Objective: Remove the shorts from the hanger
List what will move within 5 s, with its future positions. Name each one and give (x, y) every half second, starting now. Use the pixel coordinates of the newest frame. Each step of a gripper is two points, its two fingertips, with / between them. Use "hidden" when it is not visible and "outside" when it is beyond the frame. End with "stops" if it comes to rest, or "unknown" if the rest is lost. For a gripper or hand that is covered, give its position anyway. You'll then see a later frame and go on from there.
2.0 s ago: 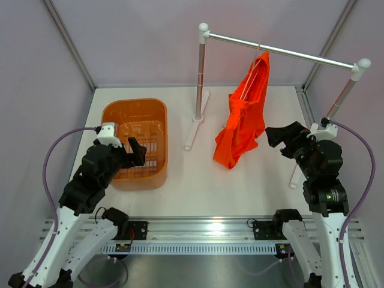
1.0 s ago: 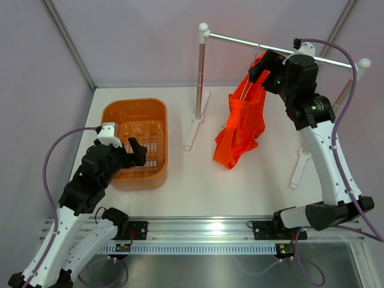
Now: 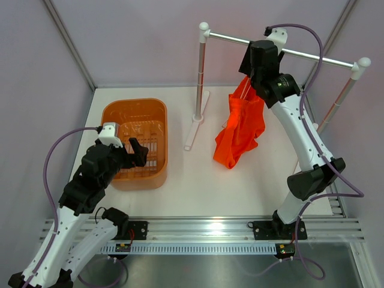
orange shorts: (243, 118) (243, 118) (243, 118) (244, 118) (245, 119) (245, 119) (248, 139) (244, 161) (239, 167) stops
pink wire hanger: (253, 76) (253, 76) (253, 75) (255, 76) (257, 79) (259, 81) (261, 102) (246, 127) (238, 133) stops
robot's left gripper: (126, 148)/(147, 148) (126, 148)/(147, 148) (126, 148)/(147, 148) (126, 148)/(147, 148) (126, 148)/(147, 148) (126, 148)/(147, 148) (135, 144)/(156, 146) (181, 118)/(201, 125) (204, 118)/(225, 124) (208, 120)/(227, 125) (218, 120)/(221, 121)
robot's right gripper: (248, 62)/(264, 67) (249, 67)/(260, 70) (252, 67)/(260, 69) (257, 68)/(258, 68) (259, 65)/(259, 65) (260, 68)/(261, 68) (262, 93)/(263, 93) (244, 117)/(245, 117) (235, 124)/(235, 124) stops

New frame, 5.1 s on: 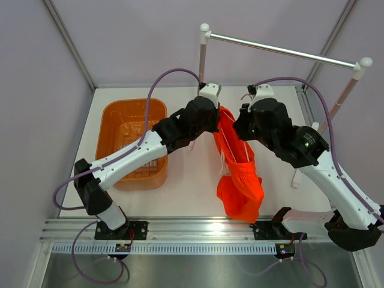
orange shorts: (239, 168) (238, 166) (237, 170) (232, 179) (235, 180) (233, 188) (209, 168) (142, 91) (122, 105) (139, 130) (141, 145)
pink wire hanger: (237, 133) (237, 134) (238, 130) (242, 111) (258, 91) (257, 92) (259, 99) (263, 112) (260, 114) (258, 119) (256, 125)
robot's left gripper: (218, 117)/(218, 117) (203, 104)/(203, 104) (207, 115)/(207, 115) (225, 143)/(225, 143) (215, 142)/(216, 142) (229, 172)/(229, 173) (207, 112)/(207, 113) (98, 20)/(99, 20) (67, 24)/(68, 24) (106, 74)/(107, 74) (118, 131)/(136, 119)
robot's right gripper: (235, 125)/(235, 125) (238, 128)/(239, 128) (242, 126)/(243, 126) (242, 101)/(243, 101) (263, 76)/(264, 76) (264, 73)/(265, 73) (268, 82)/(269, 82) (269, 91)/(270, 92) (265, 93)/(266, 93) (261, 98)/(262, 98) (259, 104)/(259, 105)

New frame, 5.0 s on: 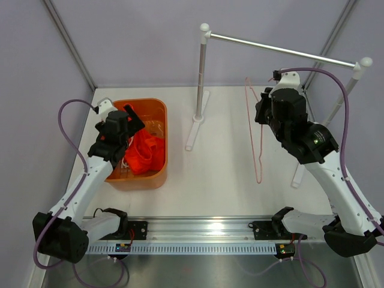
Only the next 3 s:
pink wire hanger: (256, 126) (252, 109) (247, 88) (242, 83) (240, 85) (245, 85) (252, 84)
robot's left gripper: (118, 131)/(137, 119) (120, 122)/(139, 112) (119, 124)/(139, 118) stops
robot's right gripper: (258, 105)/(259, 105) (253, 90)/(254, 90) (244, 60)/(244, 60) (239, 63)/(240, 63) (238, 67)/(239, 67) (236, 70)/(242, 70) (232, 69)/(254, 72)

